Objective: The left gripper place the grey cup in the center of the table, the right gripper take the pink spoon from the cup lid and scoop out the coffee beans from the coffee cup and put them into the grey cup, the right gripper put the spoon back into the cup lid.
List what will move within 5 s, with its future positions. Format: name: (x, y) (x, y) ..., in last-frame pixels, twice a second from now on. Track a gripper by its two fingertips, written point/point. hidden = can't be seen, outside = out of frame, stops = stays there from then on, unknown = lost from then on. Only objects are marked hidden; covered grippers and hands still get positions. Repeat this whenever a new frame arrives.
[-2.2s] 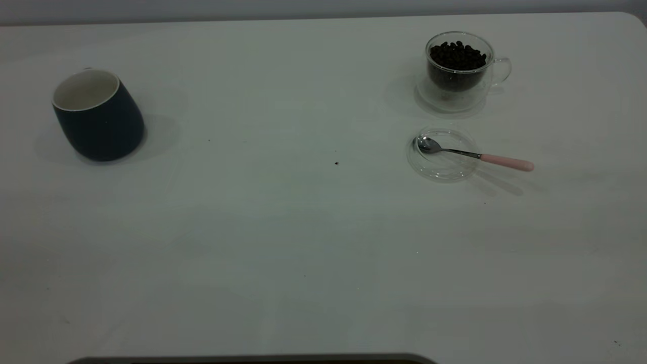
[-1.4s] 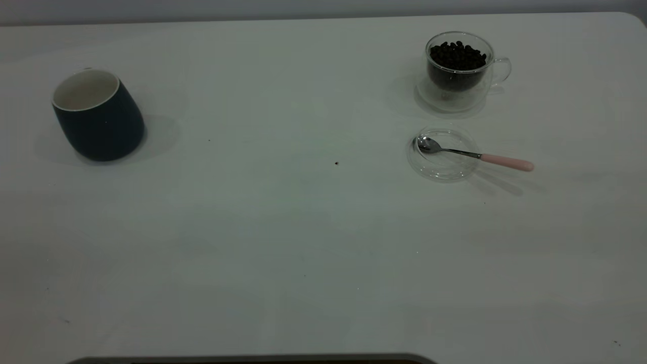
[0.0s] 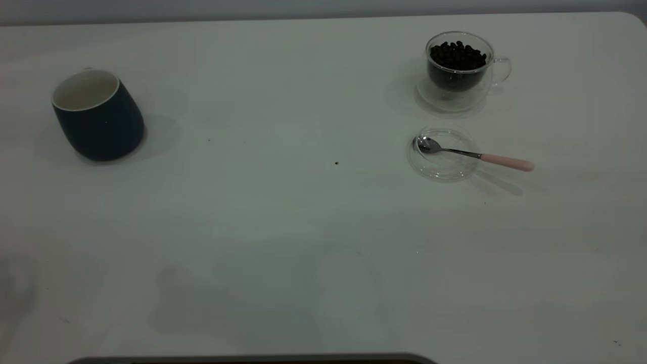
dark grey cup: (98, 114) (98, 114) (98, 114) (98, 114) (98, 114) (113, 110) (160, 103) (219, 100) (267, 103) (274, 104) (274, 104)
robot's left gripper: outside outside outside outside (2, 111)/(11, 140) (55, 124)/(52, 157) (121, 108)/(118, 143) (182, 101)/(179, 137) (232, 101)/(228, 138) (236, 101)/(233, 138) (129, 36)/(137, 65)

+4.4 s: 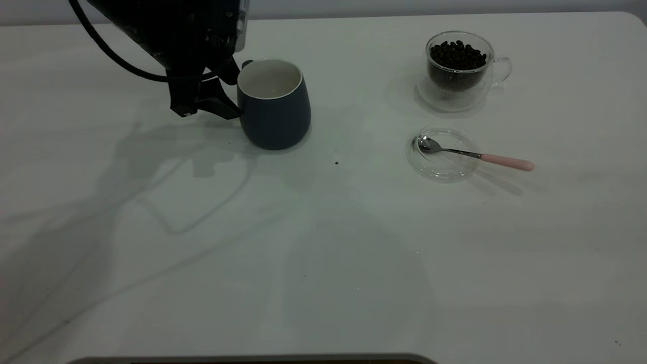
robot's left gripper: (238, 102)/(235, 138) (143, 55)/(147, 87) outside outside outside outside outside stops

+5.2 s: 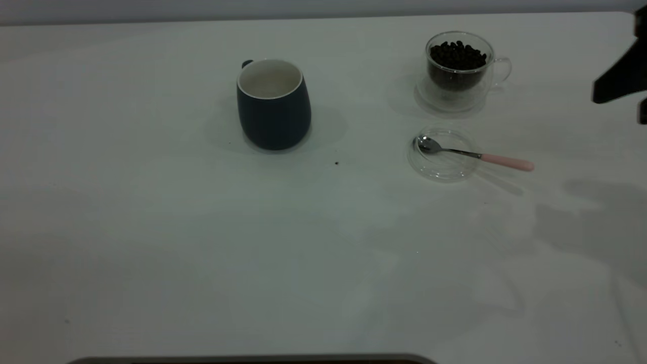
pink-handled spoon: (474, 155) (474, 155) (474, 155) (474, 155) (474, 155) (474, 155) (470, 152) (467, 149) (480, 111) (498, 64) (506, 41)
clear glass lid: (444, 155) (444, 155) (444, 155) (444, 155) (444, 155) (444, 155) (440, 154) (436, 153) (431, 152) (426, 151) (423, 151)
robot's right gripper: (629, 87)/outside (617, 106)/(645, 138) (570, 140)/(589, 172) (554, 140)/(570, 172) (527, 151)/(542, 182) (507, 147)/(521, 179) (510, 153)/(518, 172) (509, 156)/(511, 161) (515, 138)/(517, 144) (537, 46)/(540, 53) (541, 41)/(545, 46)

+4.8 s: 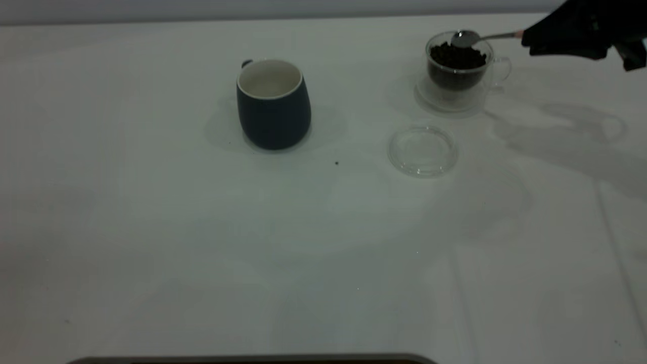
pink-handled spoon: (508, 35) (503, 51) (501, 60) (505, 60) (504, 55) (497, 42) (489, 29) (389, 33) (337, 68) (328, 70) (360, 40)
robot's right gripper: (548, 33)/(552, 38) (538, 52)/(542, 57) (545, 52)/(547, 58) (549, 61)/(551, 68) (545, 53)/(547, 60) (563, 33)/(564, 41) (543, 26)/(544, 34) (427, 29)/(429, 37) (362, 70)/(366, 76) (351, 83)/(356, 87) (356, 41)/(361, 43)

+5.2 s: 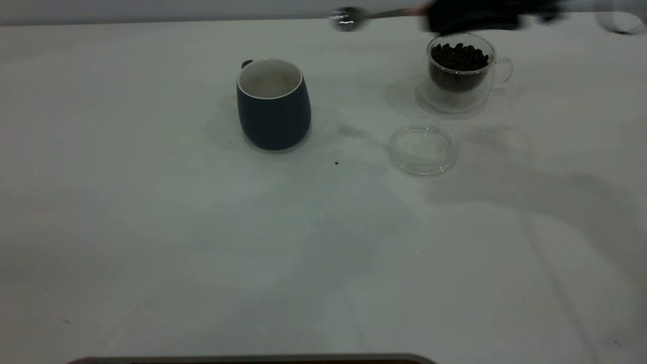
pink-handled spoon: (394, 13) (429, 69) (463, 124) (467, 139) (463, 140) (463, 142) (455, 148) stops
robot's right gripper: (438, 15)/(443, 18) (559, 112)/(563, 117) (529, 138)/(532, 143) (515, 151)/(518, 156) (510, 146)/(514, 151) (511, 147)/(519, 157) (511, 148)/(525, 164) (509, 140)/(531, 163) (518, 124)/(543, 144) outside/(645, 4) outside

